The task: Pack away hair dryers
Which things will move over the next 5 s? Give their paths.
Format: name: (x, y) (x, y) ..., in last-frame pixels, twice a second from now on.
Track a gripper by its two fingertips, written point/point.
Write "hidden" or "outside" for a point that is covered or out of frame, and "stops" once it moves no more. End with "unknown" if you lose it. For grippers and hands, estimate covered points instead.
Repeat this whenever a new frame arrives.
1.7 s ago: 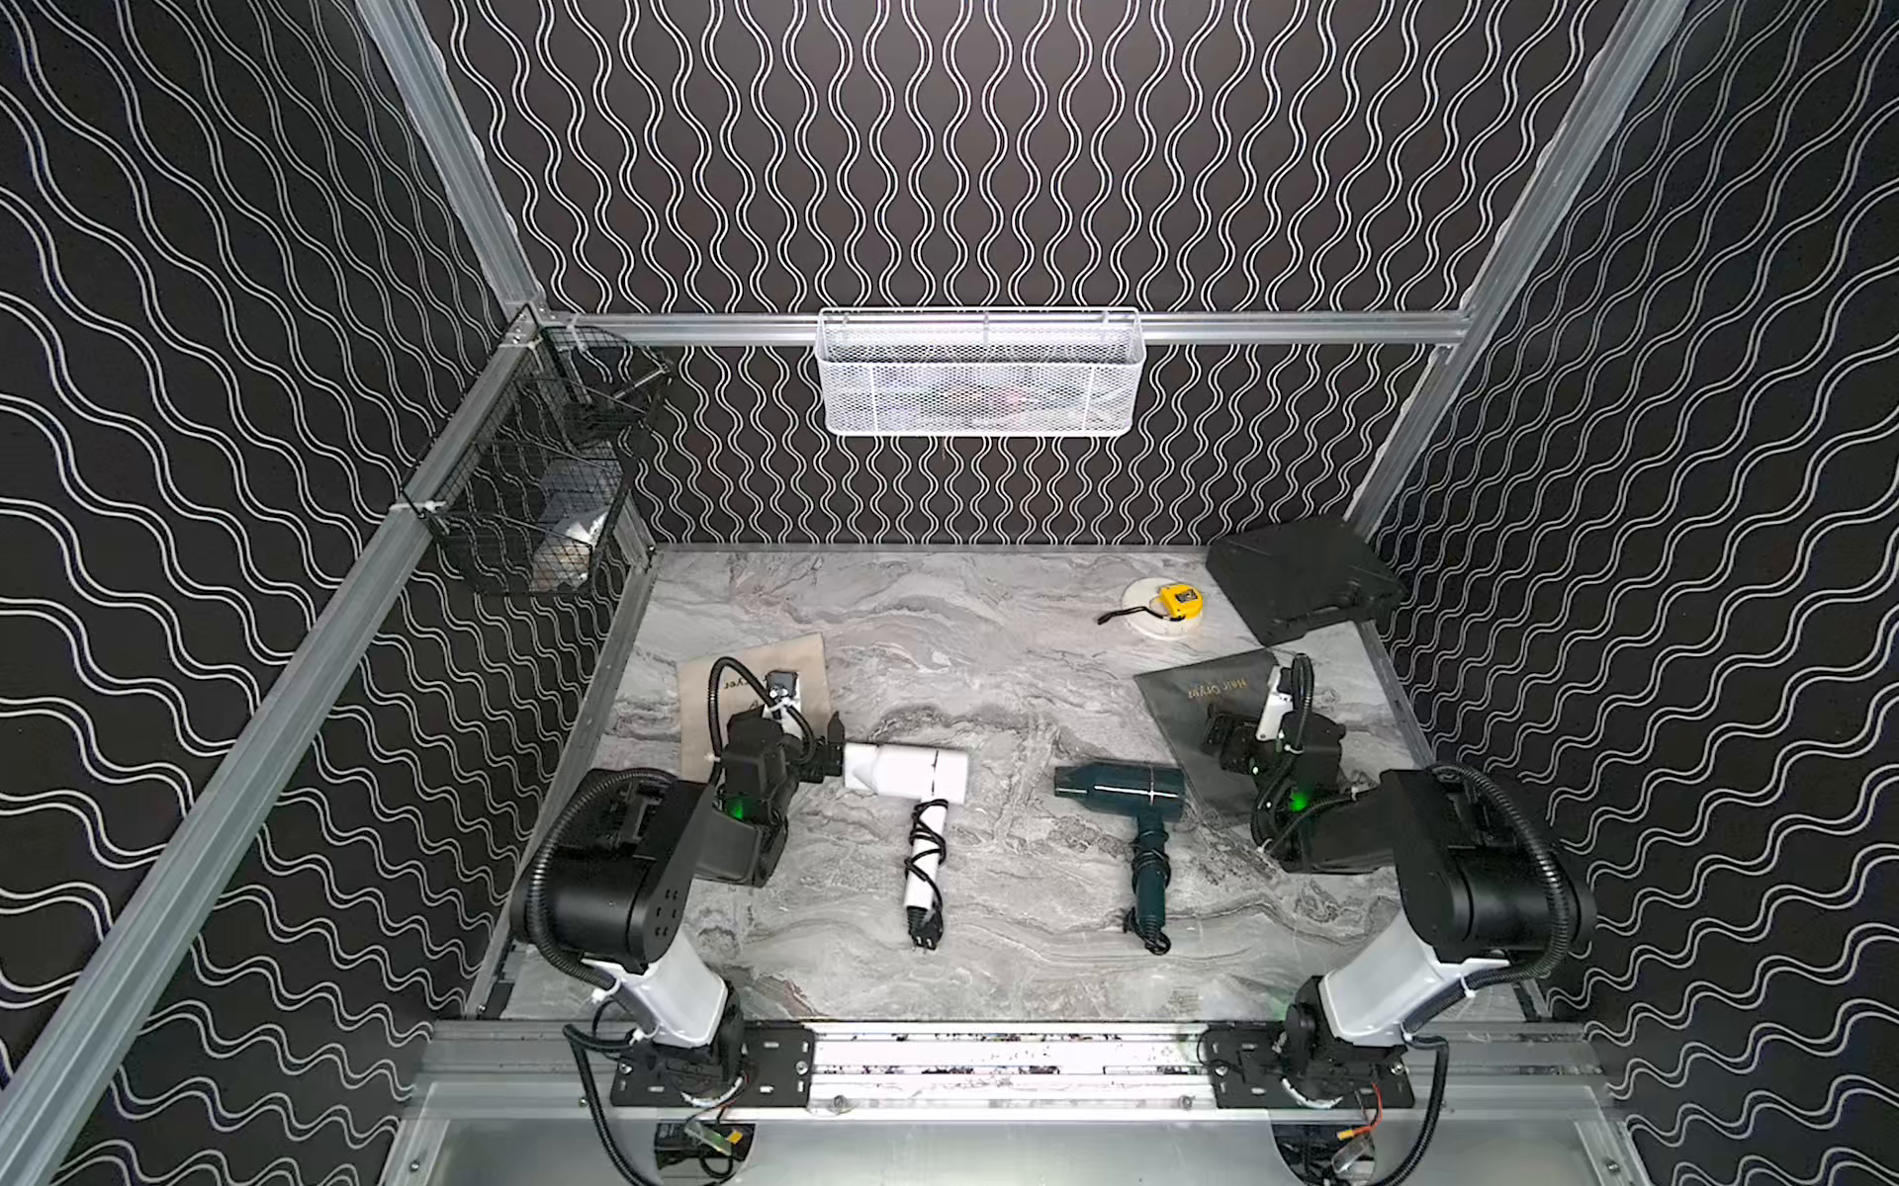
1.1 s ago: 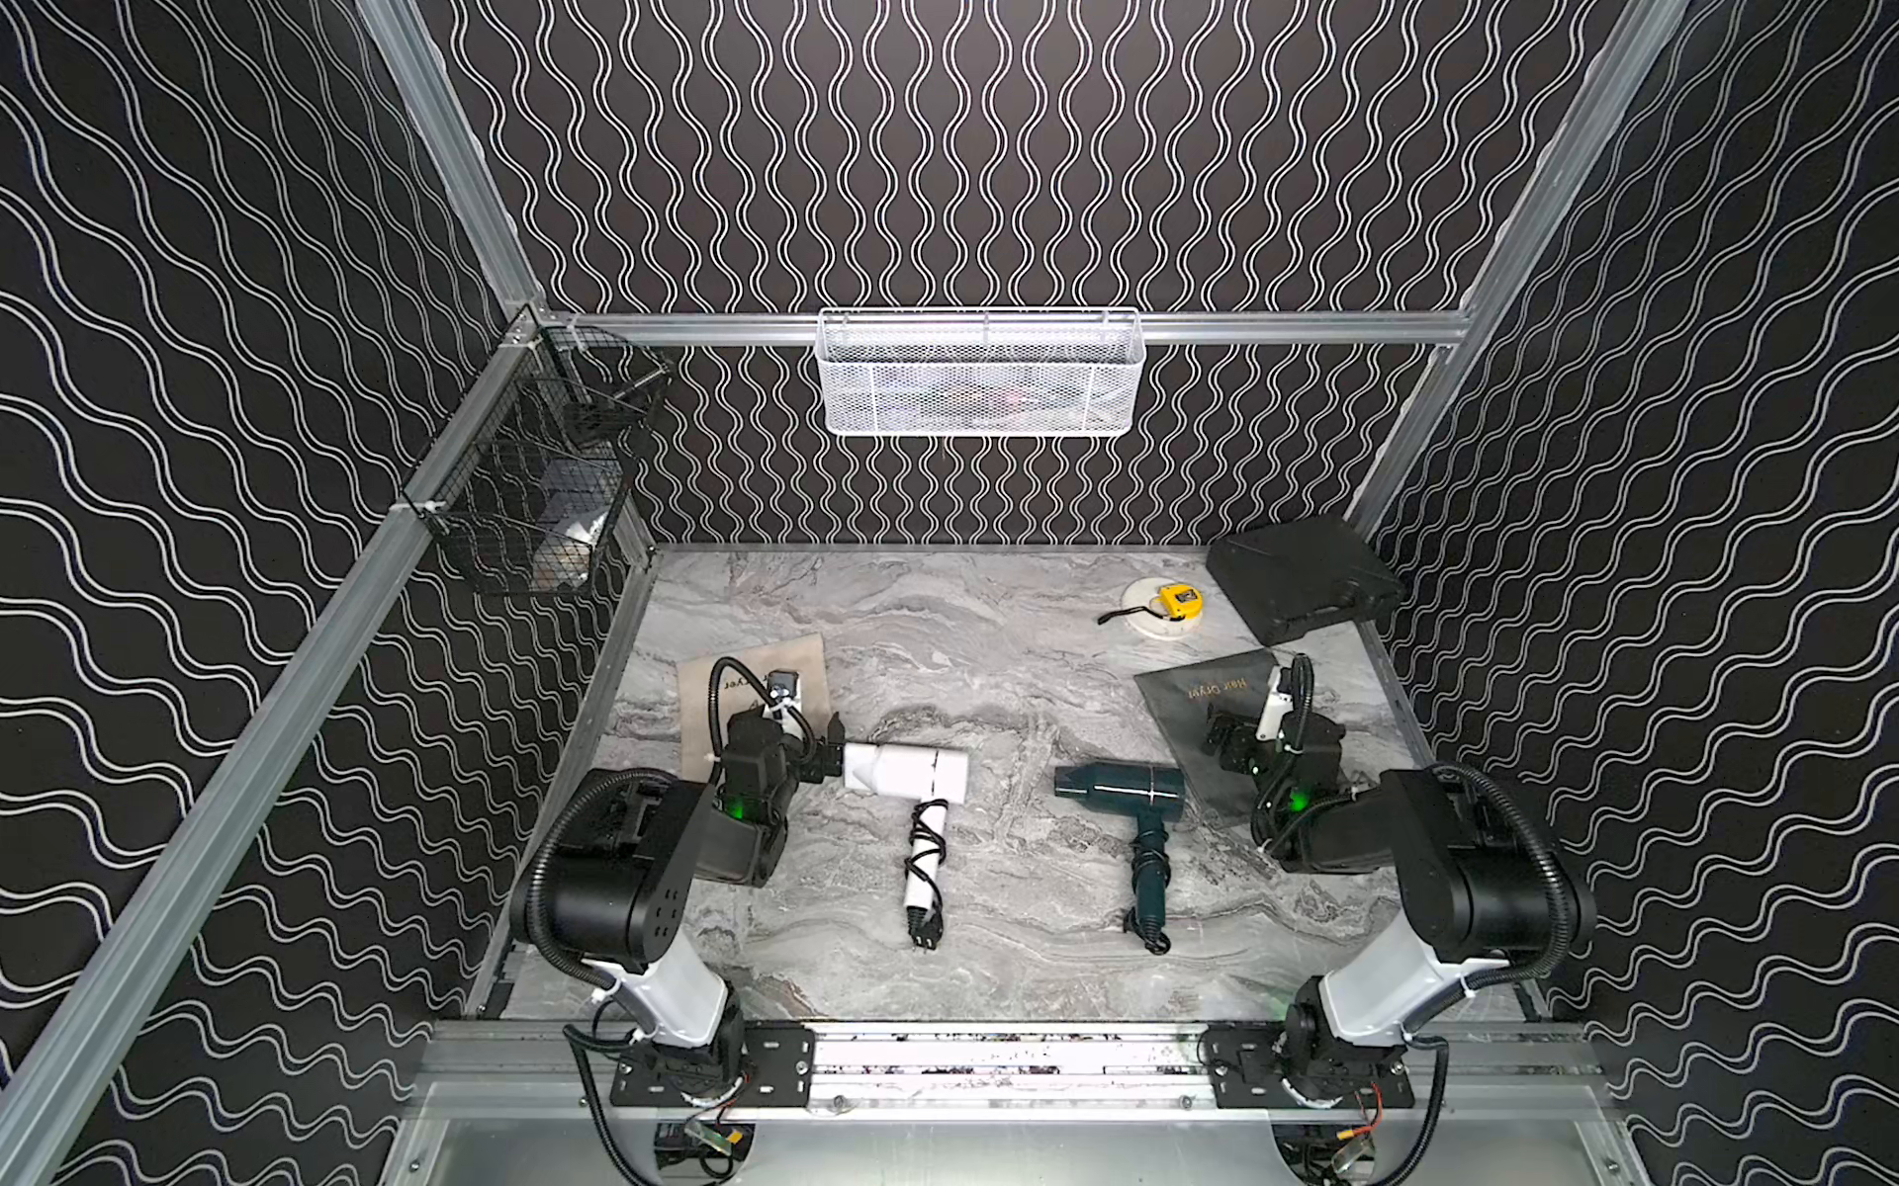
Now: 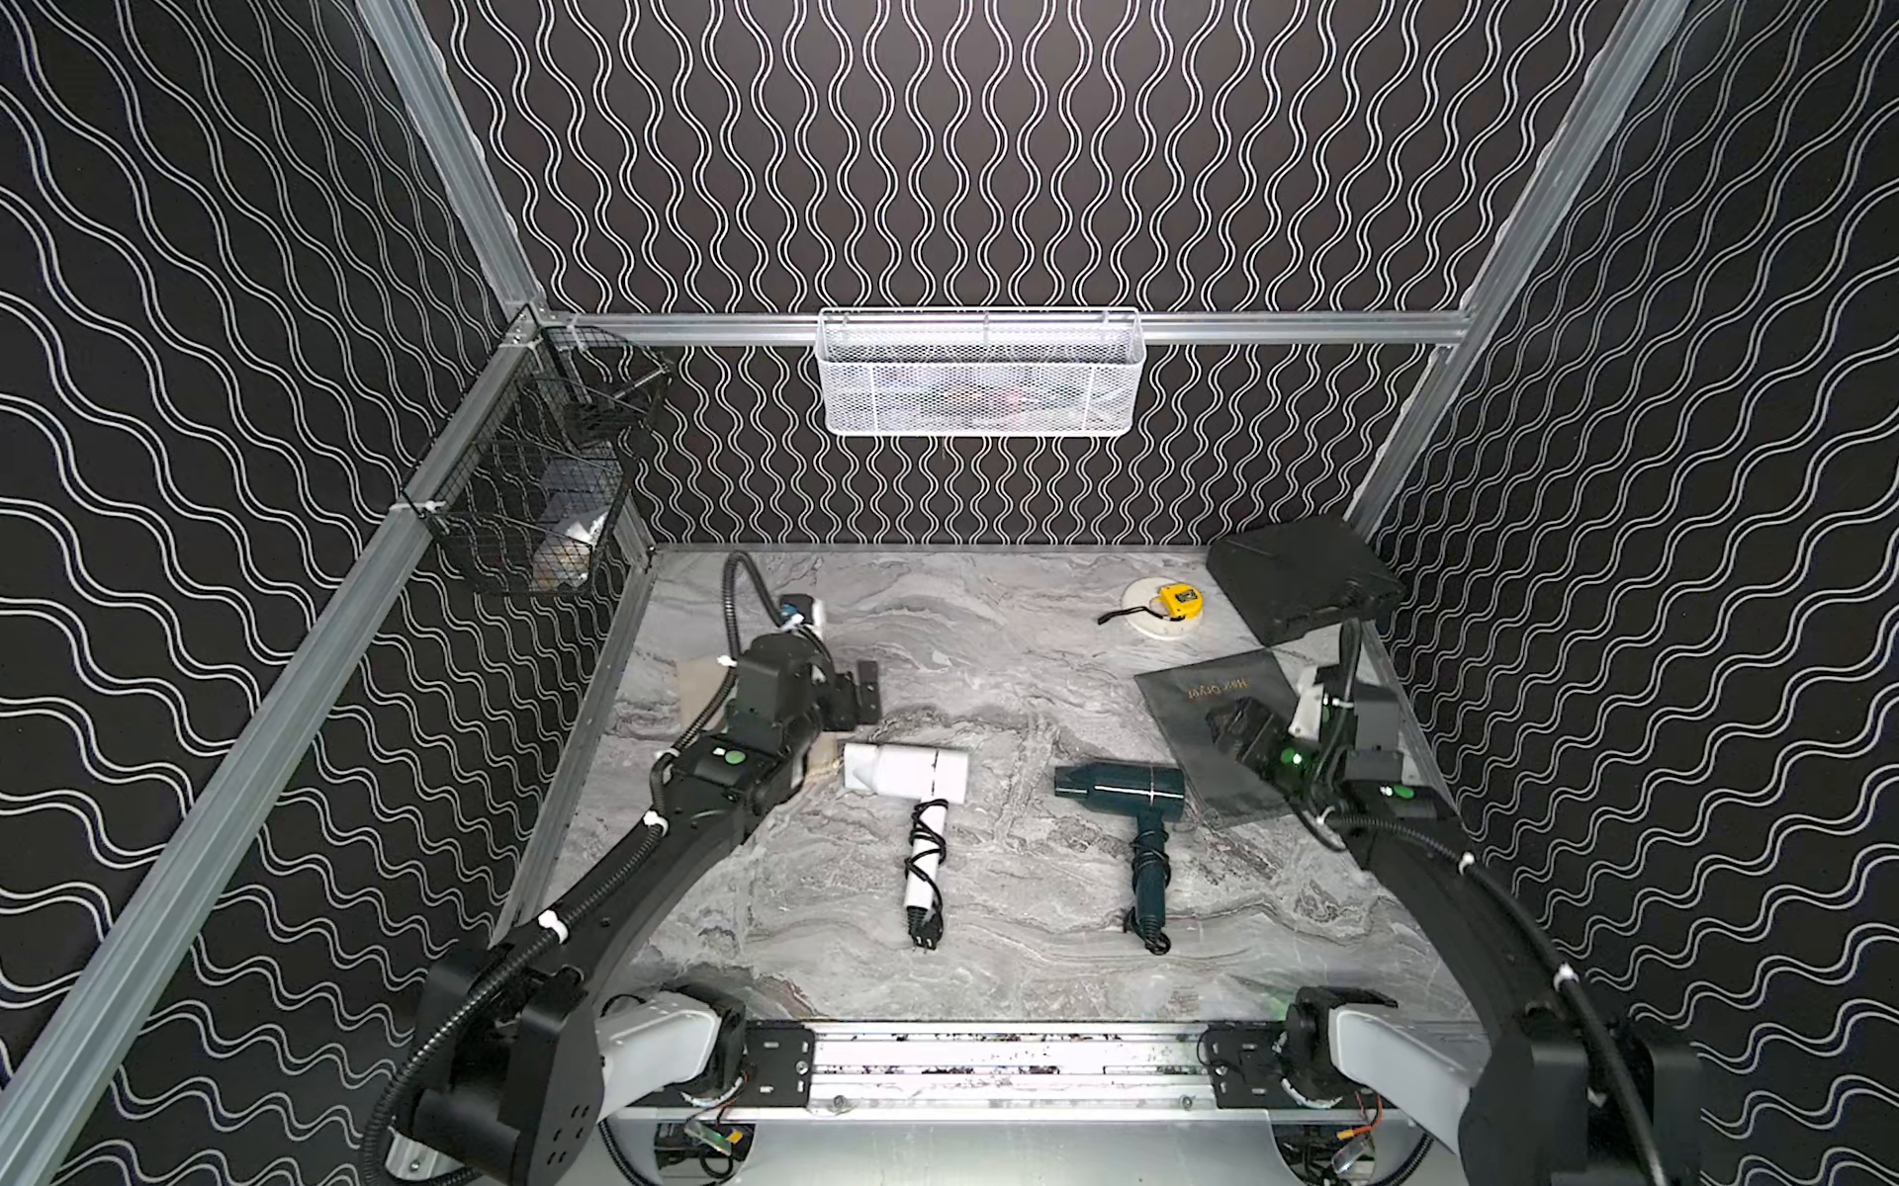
dark green hair dryer: (1134, 827) (1134, 827) (1139, 825) (1148, 805) (1133, 776) (1105, 756) (1082, 756) (1077, 763) (1065, 760) (1065, 750) (1060, 734)
robot's left gripper: (801, 667)/(876, 667) (919, 718)/(986, 743) (941, 730)/(1006, 758) (955, 731)/(1018, 759) (1005, 649)/(1062, 671) (1038, 705)/(1074, 736) (1048, 717)/(1072, 748) (1060, 736)/(1074, 758) (1050, 746)/(1071, 760) (1055, 730)/(1080, 737) (1054, 731)/(1081, 735)
robot's right gripper: (1208, 717)/(1260, 755) (1135, 834)/(1182, 874) (1126, 869)/(1165, 898) (1134, 861)/(1149, 873) (1128, 825)/(1146, 828) (1111, 817)/(1130, 812) (1091, 813)/(1109, 802) (1091, 821)/(1108, 810) (1078, 814)/(1095, 809) (1065, 774)/(1078, 777) (1066, 767)/(1083, 775)

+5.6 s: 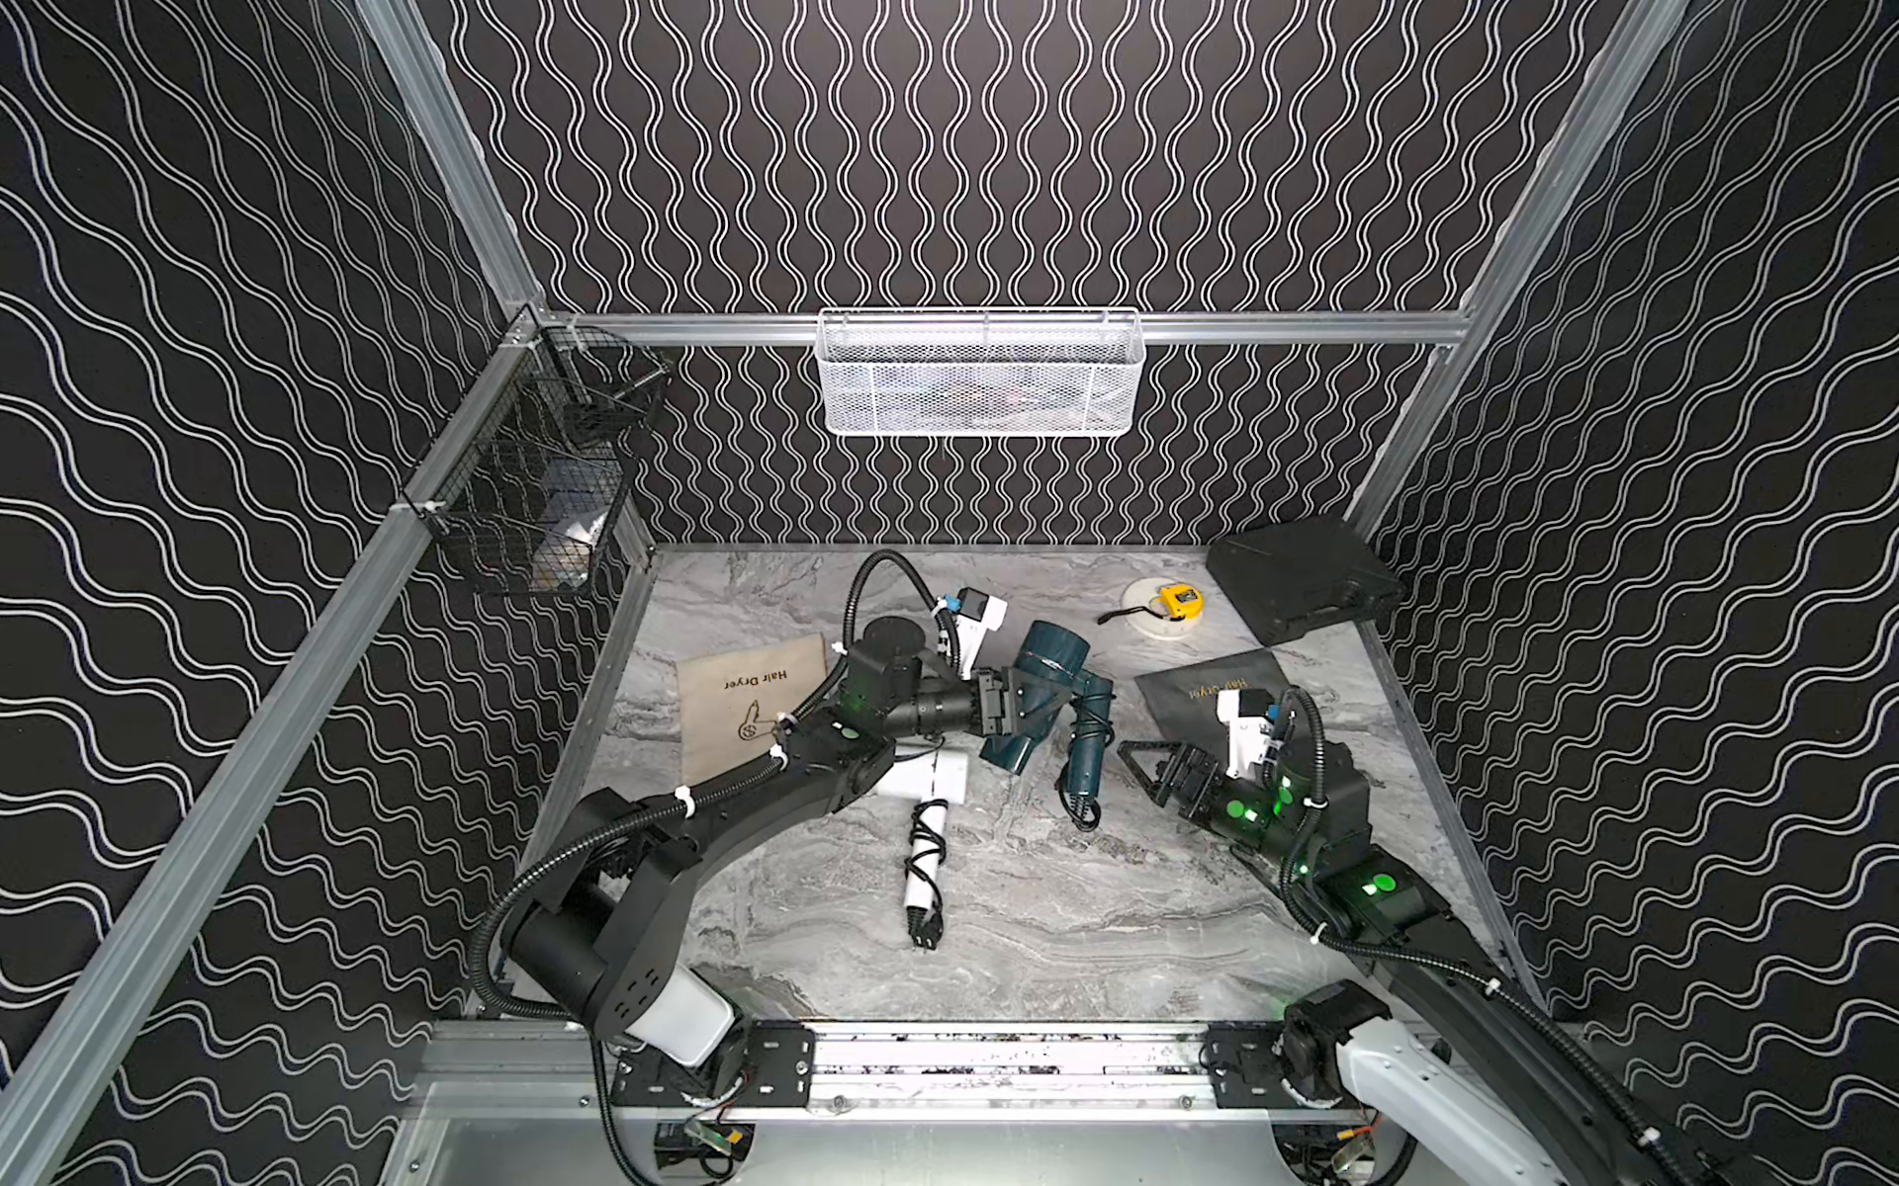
dark green hair dryer: (1053, 715) (1053, 723) (1053, 723) (1056, 726) (1059, 729) (1066, 736) (1075, 741) (1079, 741) (1085, 747) (1155, 745) (1277, 743)
robot's left gripper: (1043, 689)/(1067, 692) (1045, 698)/(1068, 701) (1050, 698)/(1070, 699) (1055, 702)/(1075, 704) (1061, 708)/(1082, 711) (1066, 717)/(1090, 723) (1073, 715)/(1091, 713) (1071, 722)/(1088, 718) (1077, 722)/(1093, 718) (1066, 710)/(1105, 714) (1094, 753)/(1154, 799)
robot's right gripper: (1120, 749)/(1155, 769) (1107, 767)/(1118, 773) (1092, 768)/(1099, 774) (1079, 770)/(1083, 774) (1062, 768)/(1065, 772) (1074, 773)/(1083, 778) (1096, 766)/(1109, 773) (1087, 755)/(1095, 759) (1089, 750)/(1093, 752) (1162, 747)/(1170, 755) (1283, 741)/(1302, 759)

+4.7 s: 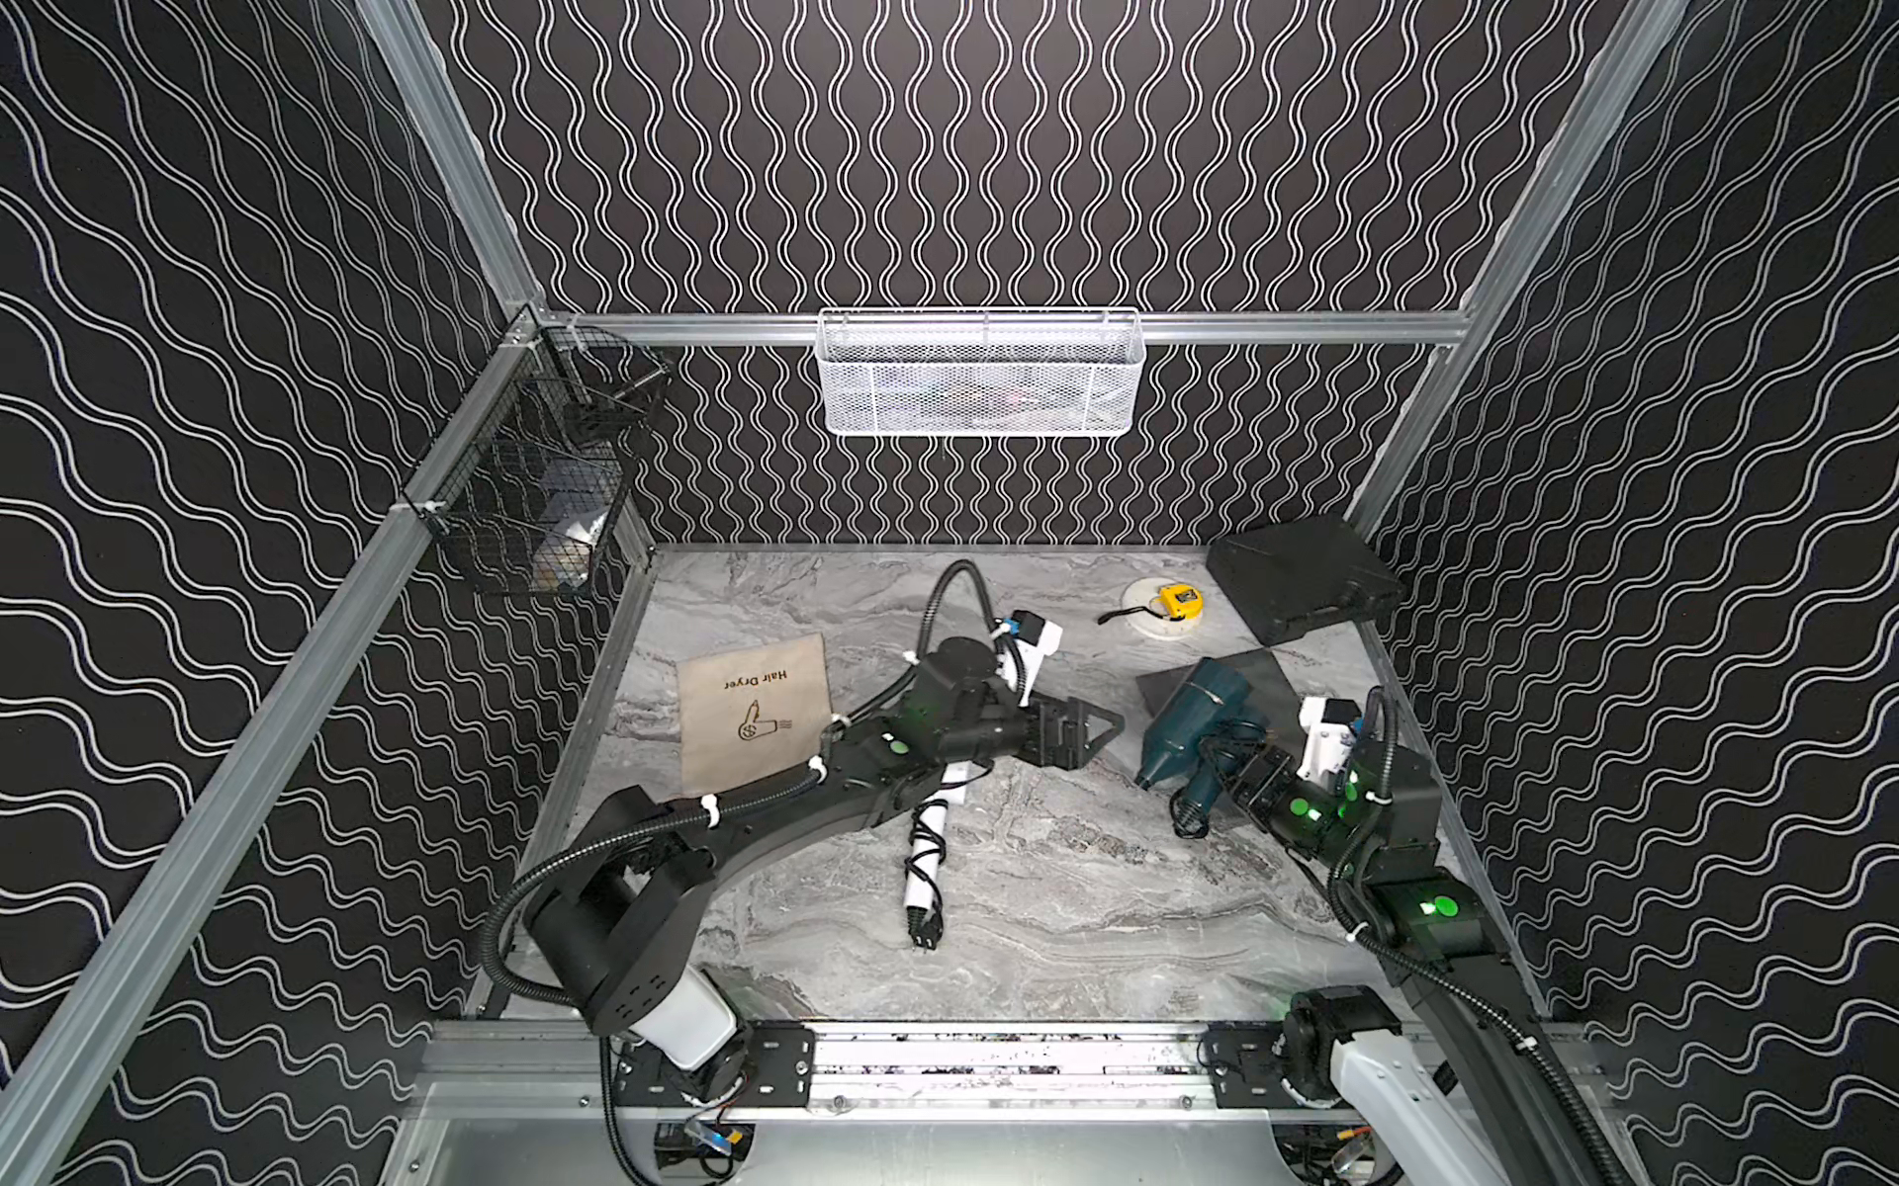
dark green hair dryer: (1199, 741) (1313, 751) (1354, 781) (1346, 800) (1322, 801) (1295, 797) (1266, 792) (1240, 789) (1228, 798) (1220, 806) (1223, 812)
dark grey drawstring pouch: (1243, 732) (1243, 732) (1243, 732) (1243, 732) (1205, 726) (1157, 718) (1101, 711) (1043, 709) stops
robot's left gripper: (1069, 710)/(1122, 726) (1130, 775)/(1181, 831) (1186, 801)/(1225, 852) (1210, 799)/(1239, 841) (1214, 813)/(1217, 818) (1144, 795)/(1146, 797) (1053, 778)/(1055, 779) (1028, 798)/(1055, 815) (1057, 780)/(1085, 800) (1054, 791)/(1076, 810) (1060, 775)/(1081, 793)
robot's right gripper: (1205, 744)/(1217, 758) (1326, 751)/(1349, 772) (1349, 779)/(1372, 801) (1346, 800)/(1367, 823) (1339, 803)/(1360, 827) (1322, 809)/(1342, 832) (1262, 788)/(1279, 807) (1243, 779)/(1258, 798) (1227, 798)/(1241, 816) stops

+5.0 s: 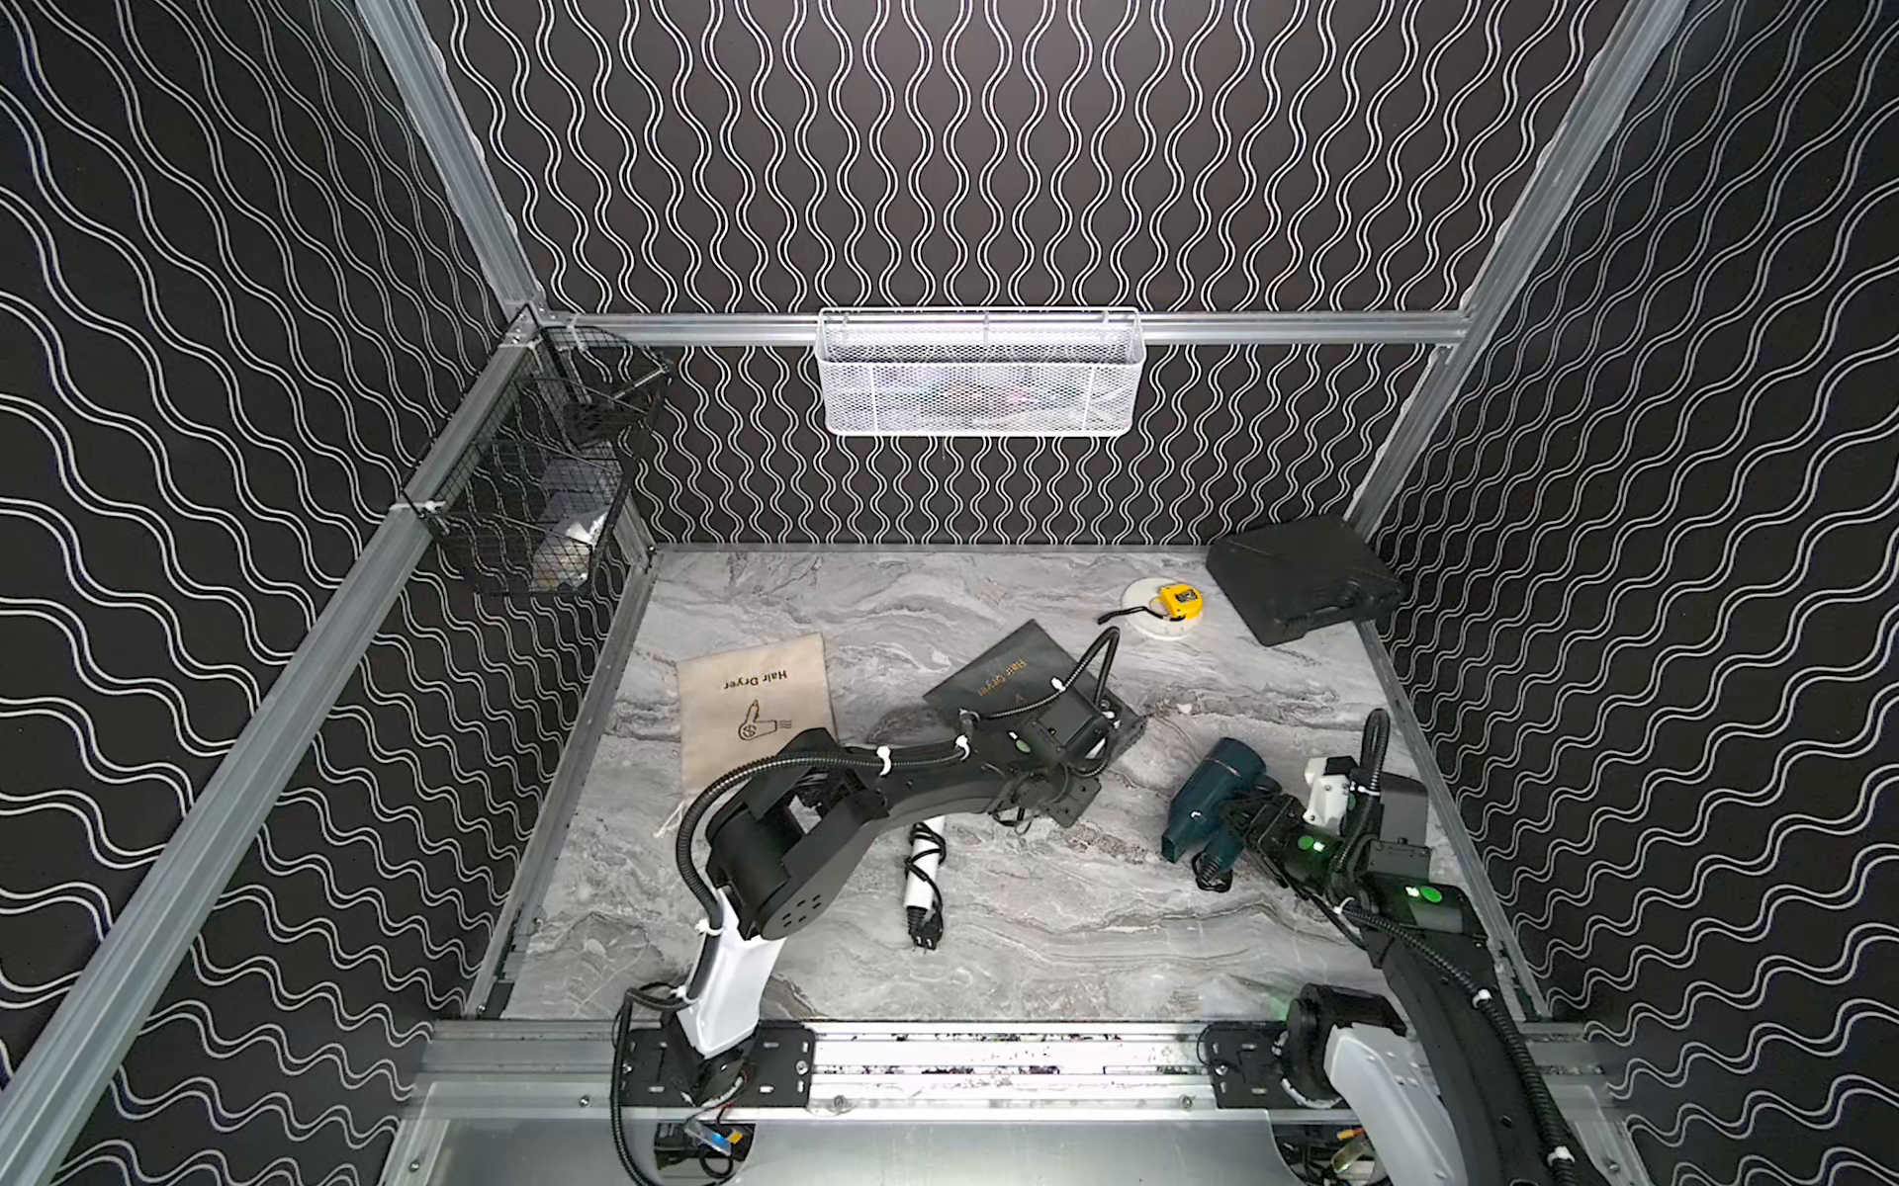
dark green hair dryer: (1223, 812) (1220, 815) (1215, 820) (1214, 823) (1214, 824) (1206, 822) (1171, 828) (1142, 830) (1130, 818) stops
dark grey drawstring pouch: (1036, 709) (1036, 709) (1038, 713) (1039, 715) (1039, 715) (1042, 716) (1055, 721) (1068, 723) (1080, 718) (1089, 718) (1099, 720)
robot's left gripper: (1060, 775)/(1081, 793) (1066, 788)/(1070, 792) (1066, 791)/(1068, 792) (1064, 795)/(1075, 805) (1067, 799)/(1071, 803) (1069, 792)/(1071, 794) (1088, 771)/(1090, 773) (1111, 740)/(1113, 742) (1132, 741)/(1134, 742) (1136, 746)/(1137, 747) (1155, 752)/(1156, 753)
robot's right gripper: (1222, 809)/(1236, 827) (1221, 816)/(1235, 833) (1215, 820)/(1228, 837) (1214, 820)/(1228, 837) (1213, 822)/(1227, 839) (1210, 824)/(1223, 841) (1186, 820)/(1199, 833) (1142, 834)/(1161, 842) (1127, 822)/(1148, 826) stops

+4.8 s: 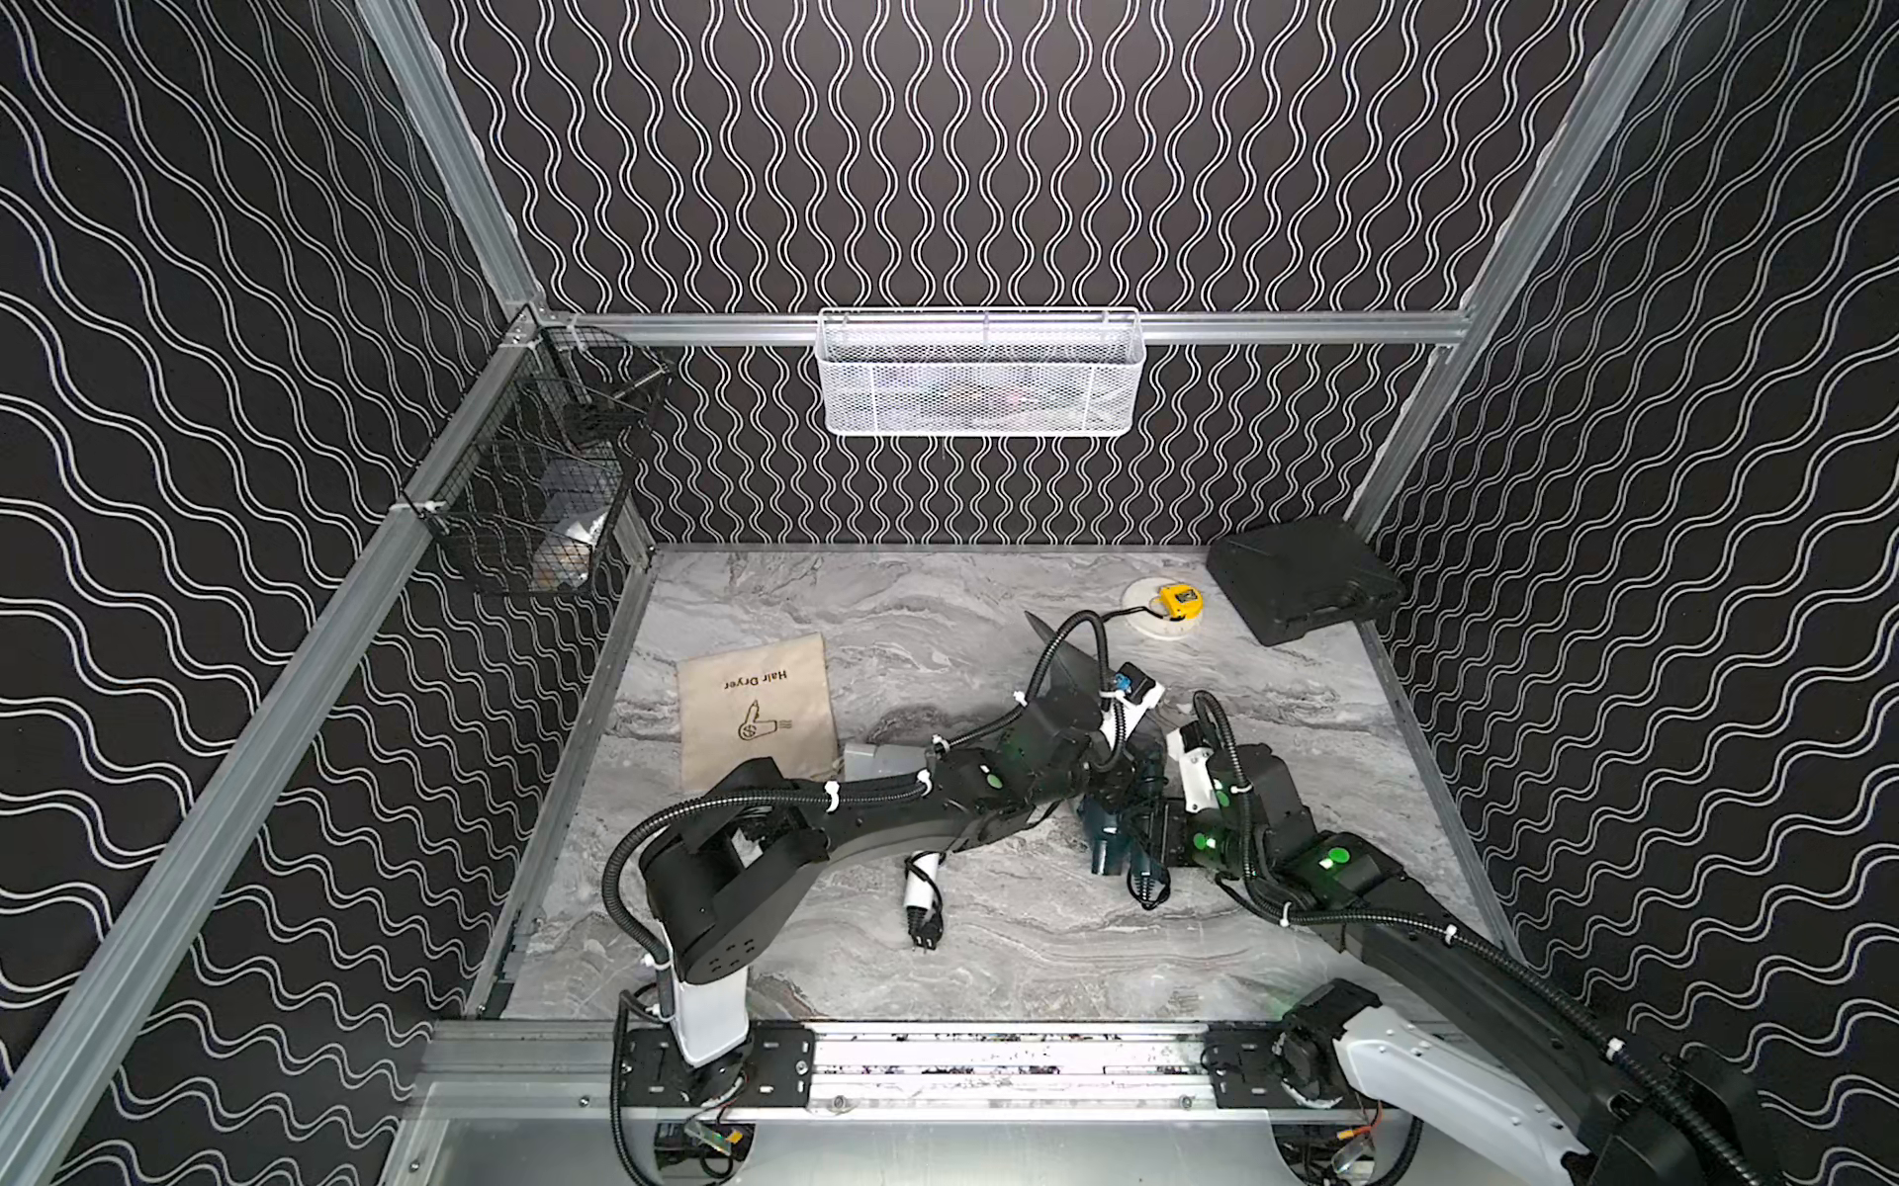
dark green hair dryer: (1130, 812) (1134, 809) (1142, 798) (1149, 787) (1152, 779) (1159, 777) stops
dark grey drawstring pouch: (1095, 718) (1104, 723) (1117, 719) (1128, 716) (1132, 725) (1142, 732) (1152, 740) (1159, 745) stops
robot's left gripper: (1153, 745)/(1154, 746) (1155, 755)/(1156, 757) (1143, 771)/(1145, 773) (1121, 788)/(1122, 789) (1111, 802)/(1112, 804) (1124, 815)/(1125, 817) (1153, 832)/(1155, 833) (1172, 831)/(1174, 833) stops
robot's right gripper: (1125, 817)/(1147, 818) (1122, 814)/(1143, 814) (1152, 796)/(1168, 800) (1164, 784)/(1175, 792) (1172, 777)/(1177, 790) (1186, 763)/(1190, 780) stops

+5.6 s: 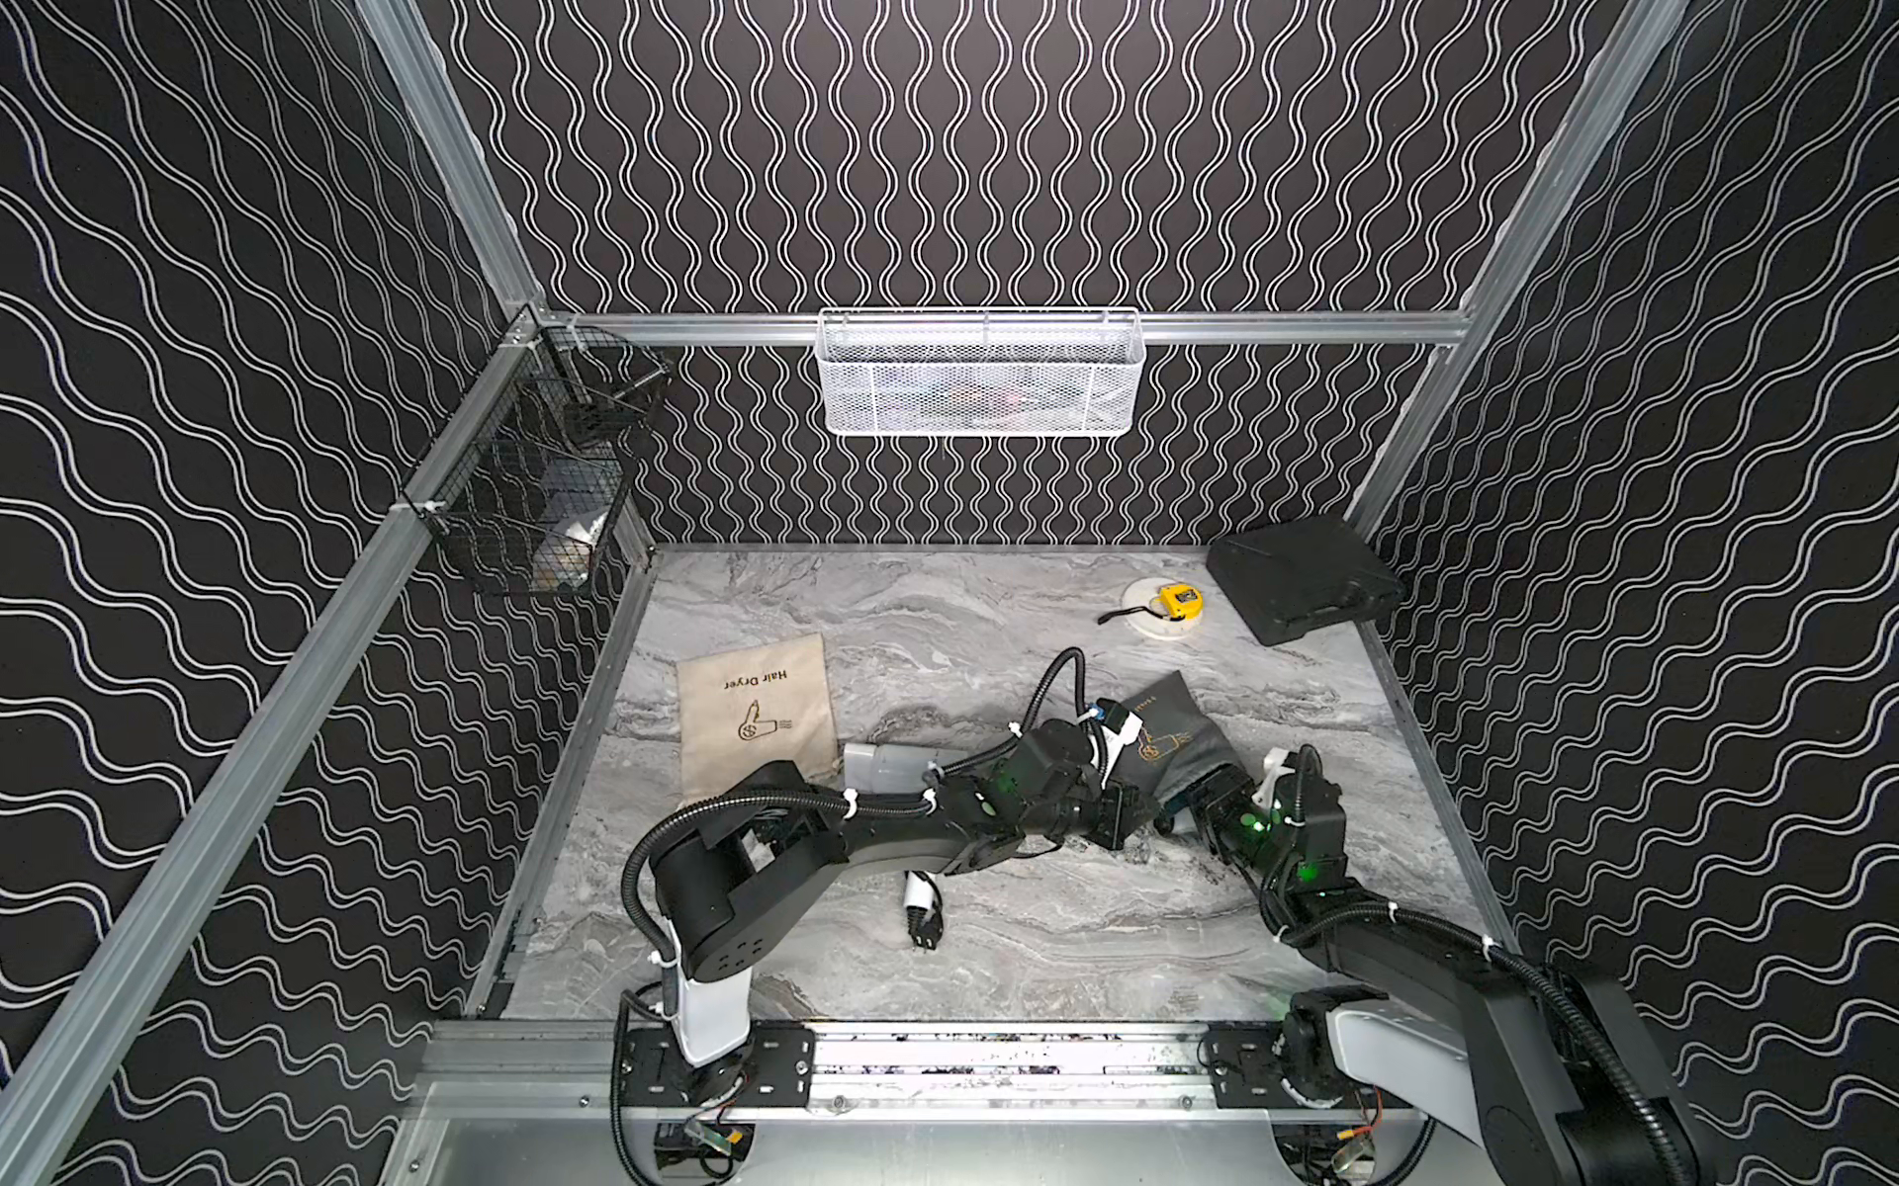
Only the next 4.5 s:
robot's left gripper: (1155, 806)/(1157, 807) (1141, 799)/(1142, 799) (1116, 793)/(1117, 794) (1109, 797)/(1111, 798) (1114, 804)/(1116, 805) (1118, 811)/(1120, 812) stops
robot's right gripper: (1178, 763)/(1187, 791) (1169, 758)/(1187, 800) (1193, 757)/(1215, 806) (1250, 757)/(1246, 817) (1244, 795)/(1231, 847) (1251, 795)/(1240, 842) (1246, 797)/(1235, 844) (1238, 795)/(1229, 835) (1241, 802)/(1237, 818) (1242, 805)/(1242, 808)

